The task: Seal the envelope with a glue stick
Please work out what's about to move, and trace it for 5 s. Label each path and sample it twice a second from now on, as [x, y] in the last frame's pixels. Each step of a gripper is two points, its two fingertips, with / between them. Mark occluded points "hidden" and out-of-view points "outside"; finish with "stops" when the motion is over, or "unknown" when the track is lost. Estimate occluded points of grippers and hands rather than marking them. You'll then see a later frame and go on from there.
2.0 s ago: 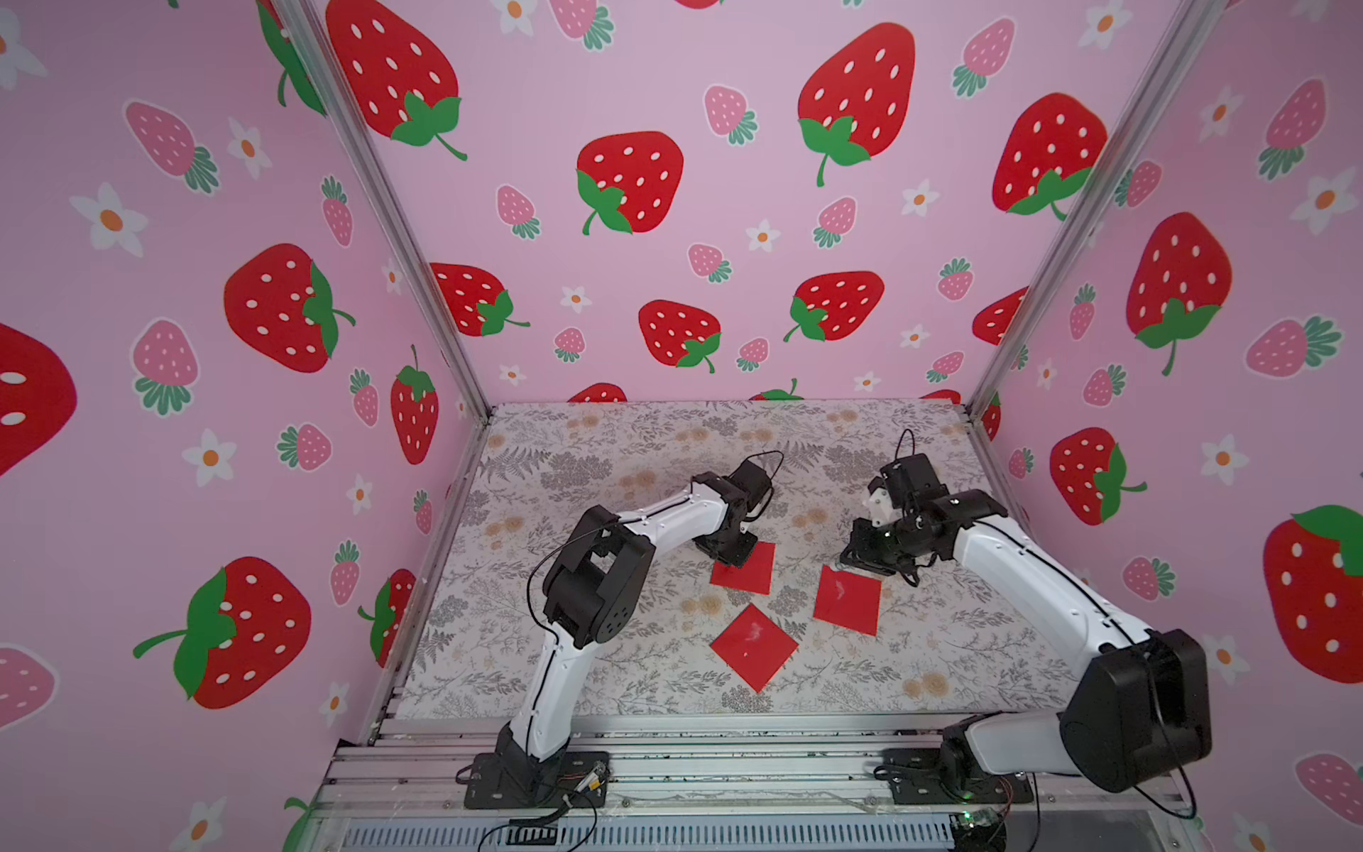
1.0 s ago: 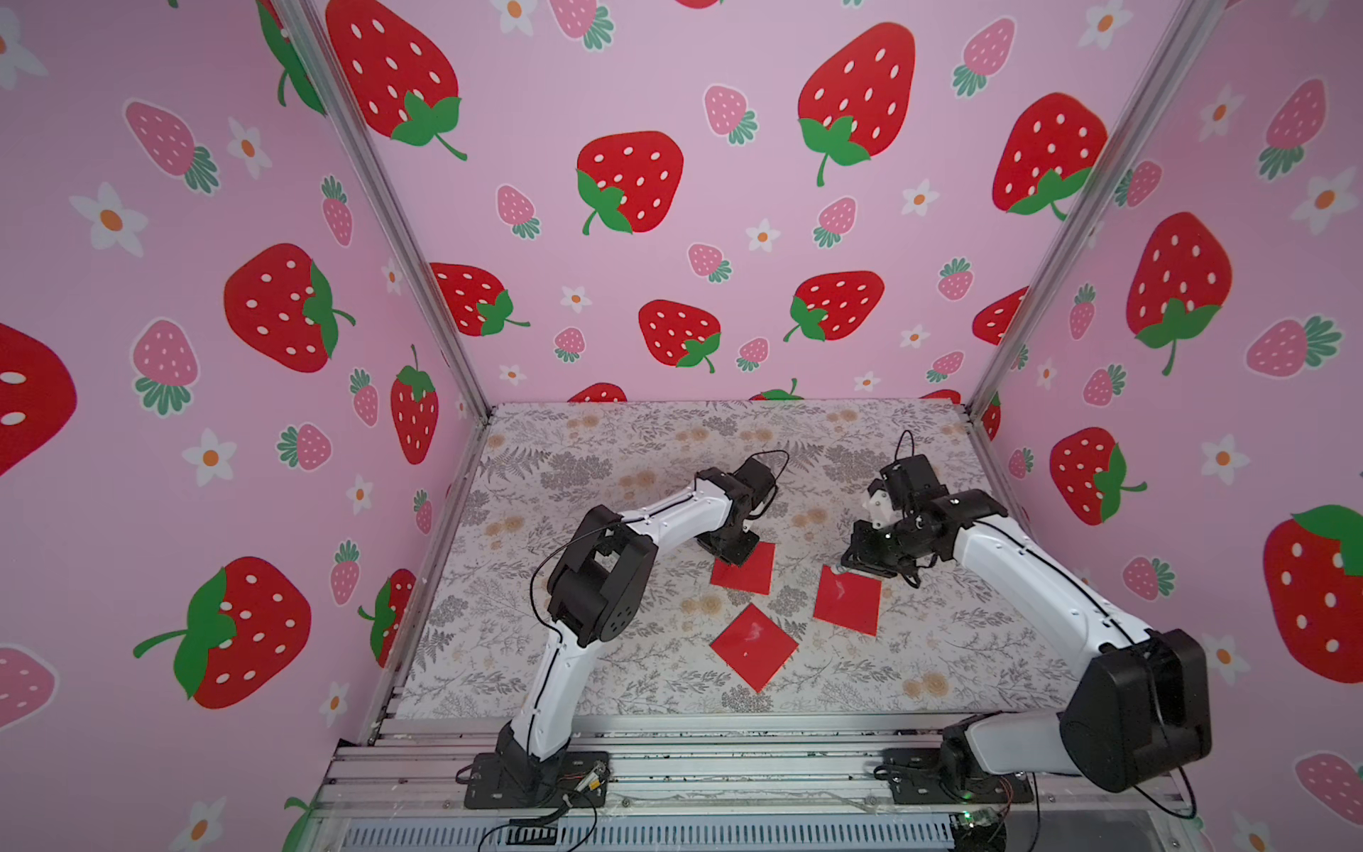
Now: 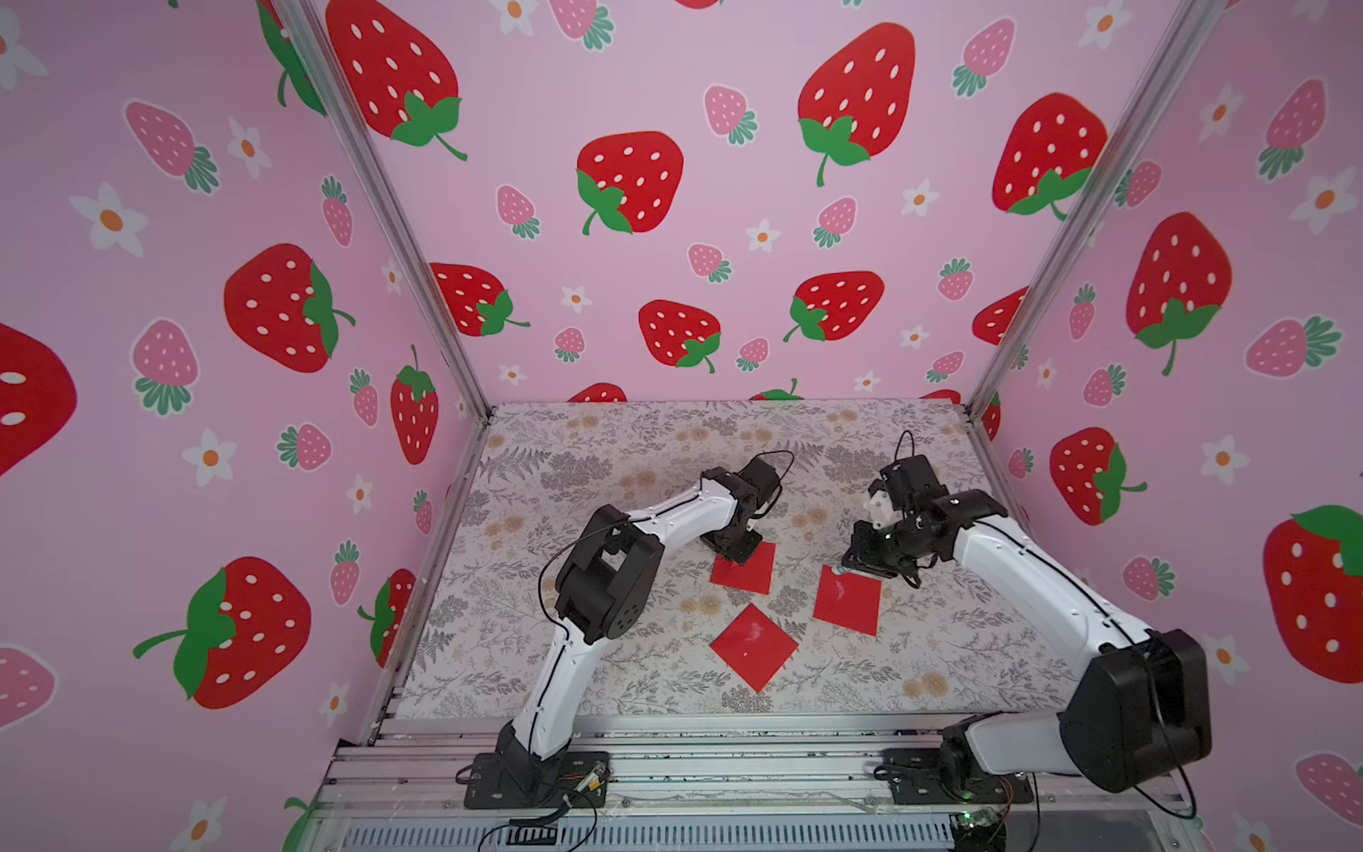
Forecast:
teal and white glue stick: [850, 560] [850, 560] [852, 560] [852, 558] [852, 558] [852, 558] [852, 558] [852, 537] [875, 422] [834, 380] [790, 398]
robot's left gripper: [728, 553]/[732, 556] [730, 549]/[734, 552] [731, 539]/[735, 542] [730, 548]/[733, 551] [730, 539]/[734, 542] [730, 563]/[731, 564] [729, 565]/[731, 567] [728, 524]/[735, 527] [760, 423]/[774, 417] [773, 395]/[782, 388] [786, 399]/[797, 397]
robot's right gripper: [845, 563]/[853, 565] [845, 562]/[854, 564] [846, 562]/[854, 564] [846, 561]/[855, 563] [846, 561]/[855, 563] [846, 561]/[855, 563] [846, 561]/[855, 563] [845, 540]/[853, 543] [870, 425]/[878, 424] [830, 386]/[838, 377] [781, 408]/[790, 396]

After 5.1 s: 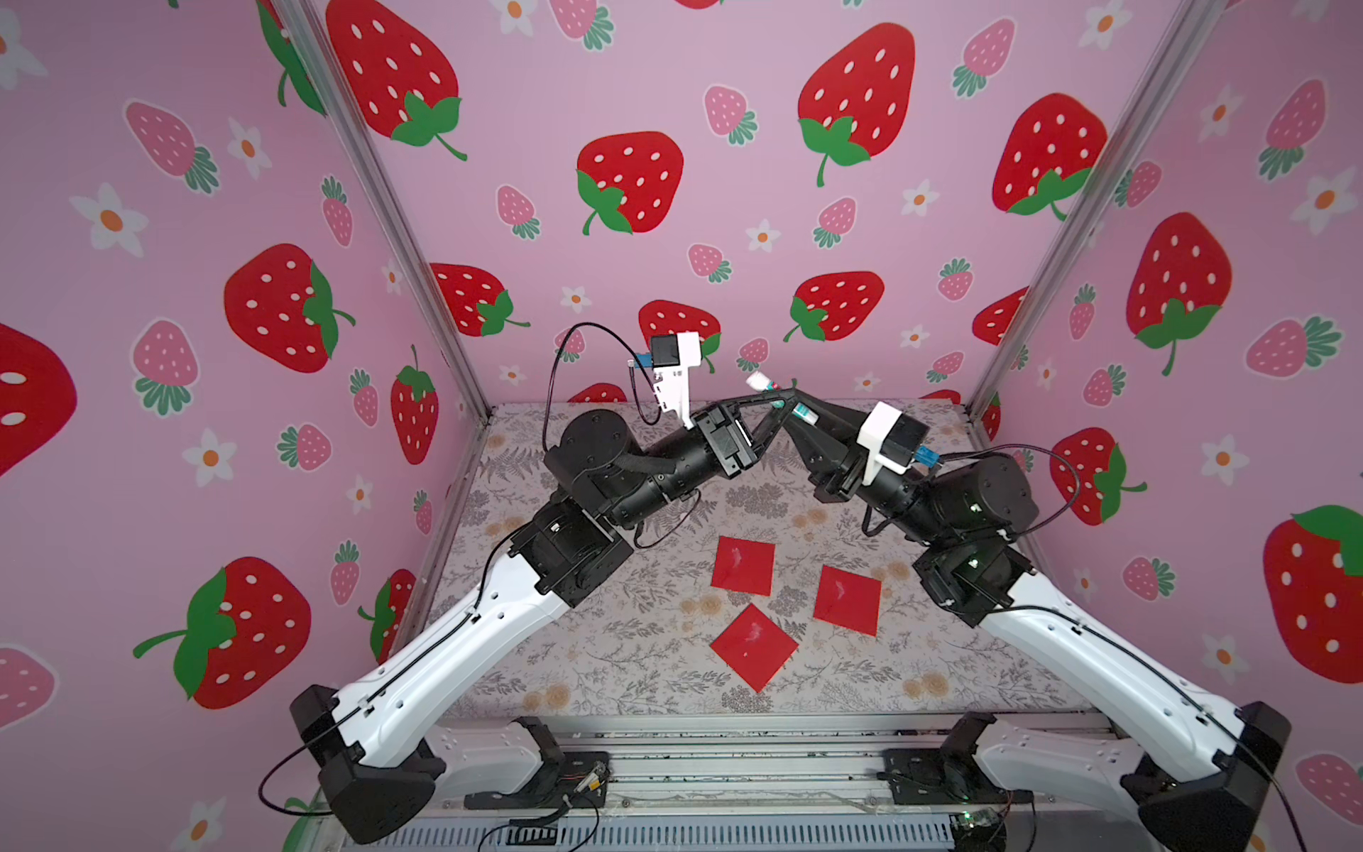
robot's right gripper: [779, 410]/[788, 398] [777, 412]/[785, 400] [785, 424]/[801, 403] [789, 422]/[797, 412] [792, 416]/[801, 405] [822, 430]/[840, 406] [846, 428]/[830, 415] [816, 429]/[796, 422] [805, 422]/[793, 418] [805, 419]/[805, 411] [772, 448]/[786, 427]

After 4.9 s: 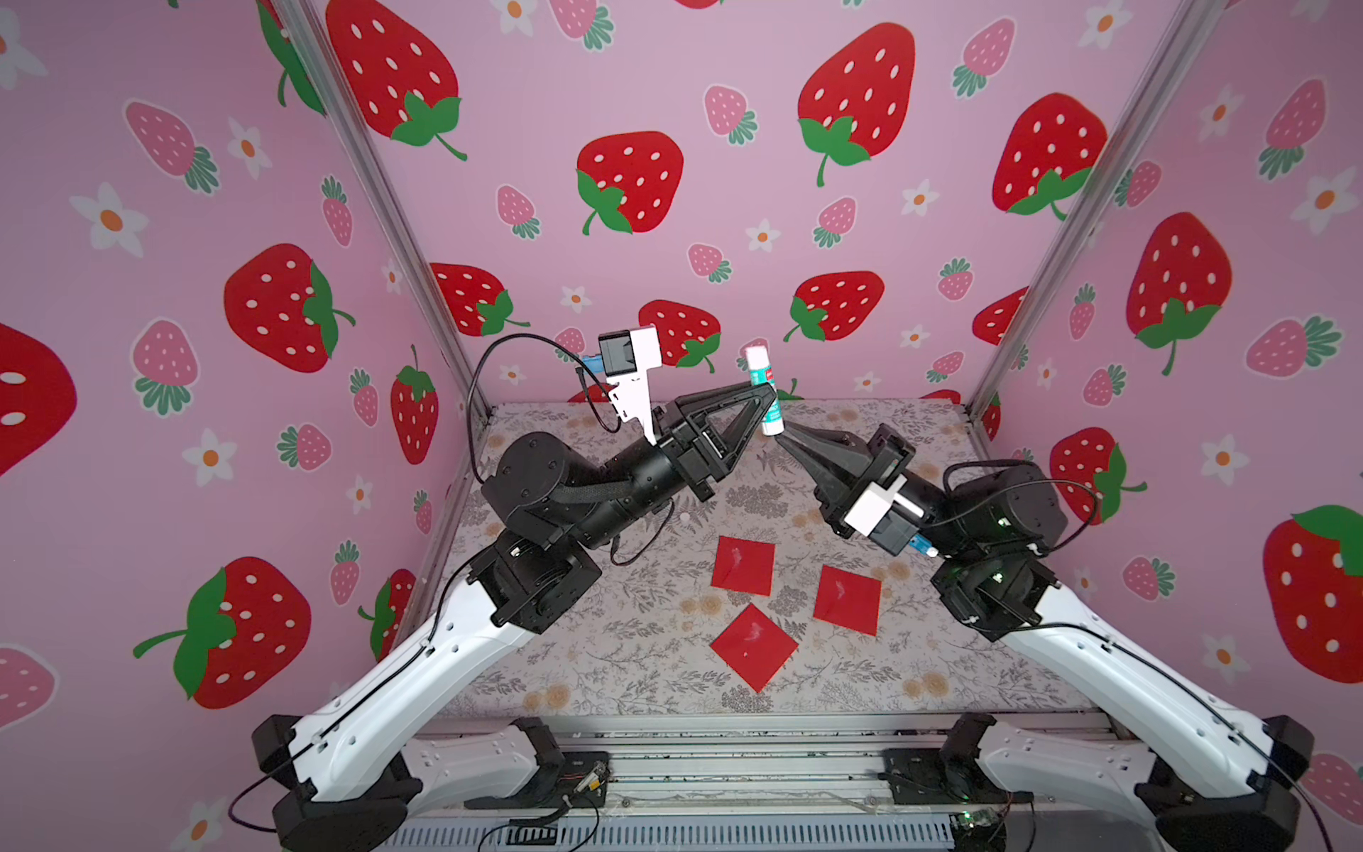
teal and white glue stick: [765, 390] [765, 390] [765, 388] [765, 386] [777, 400] [784, 417] [794, 417] [794, 417] [786, 409] [775, 392] [776, 393]
robot's left gripper: [768, 387]/[773, 390] [767, 386]/[772, 389] [766, 383]/[771, 386] [767, 382]/[772, 386] [775, 393]/[782, 399] [784, 398]/[789, 407] [796, 400]/[801, 409] [803, 405]/[808, 414] [793, 397]/[797, 403] [782, 380]/[786, 386] [780, 377]/[784, 382]
robot's right gripper: [776, 442]/[782, 434] [842, 419]/[851, 398] [794, 410]/[782, 407] [774, 417]/[763, 414] [788, 435]/[784, 431] [799, 453]/[795, 445] [806, 457]/[803, 449] [808, 453]/[805, 445] [829, 441]/[820, 420] [809, 424]/[800, 412] [796, 420]/[791, 414]

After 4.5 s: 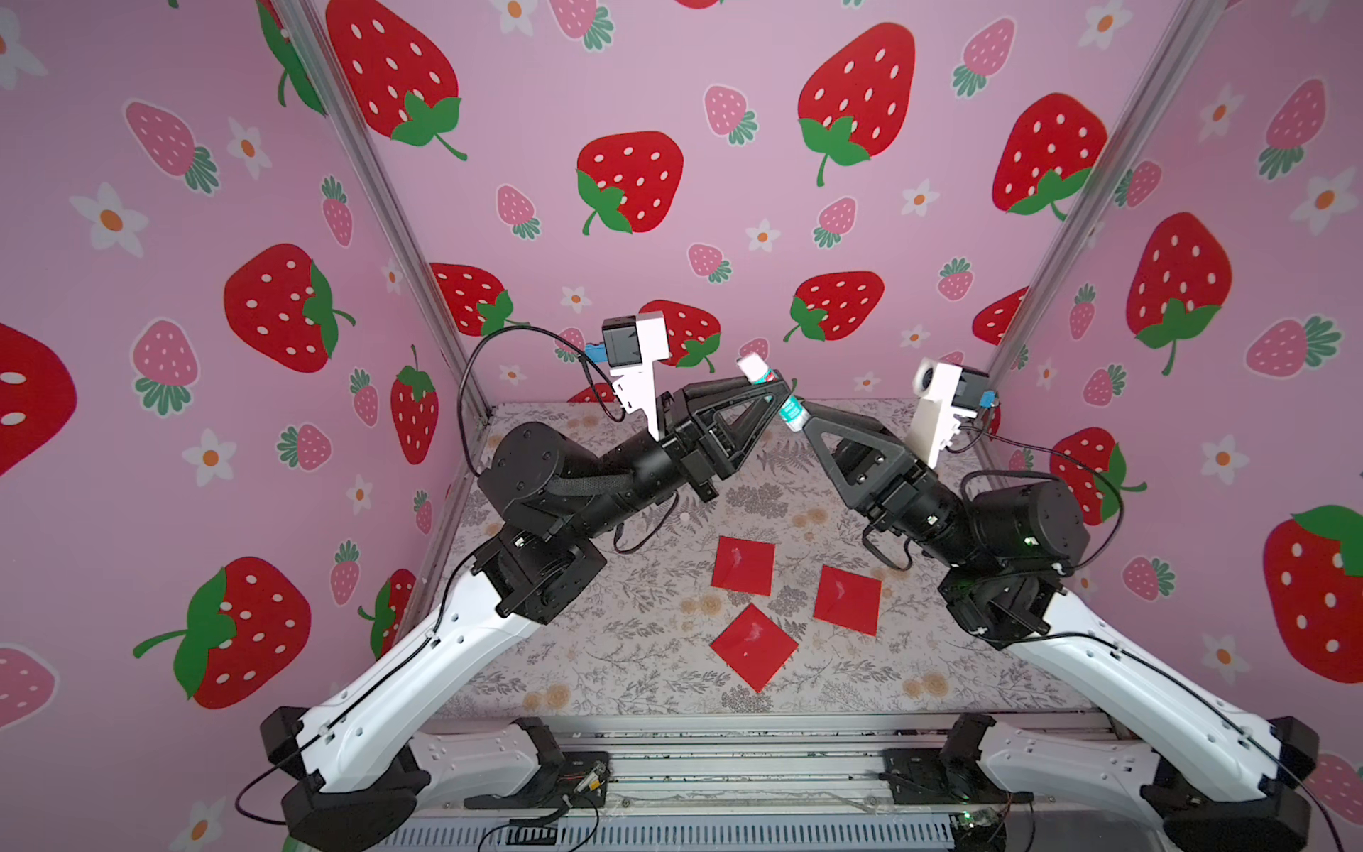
robot's right gripper: [809, 424]/[800, 412] [796, 420]/[791, 414] [793, 430]/[798, 417] [824, 434]/[847, 393] [820, 411]/[808, 401] [793, 416]/[778, 410] [791, 411]/[785, 408] [777, 423]/[787, 408] [829, 413]/[842, 382] [801, 417]/[786, 412] [795, 414]/[785, 412]

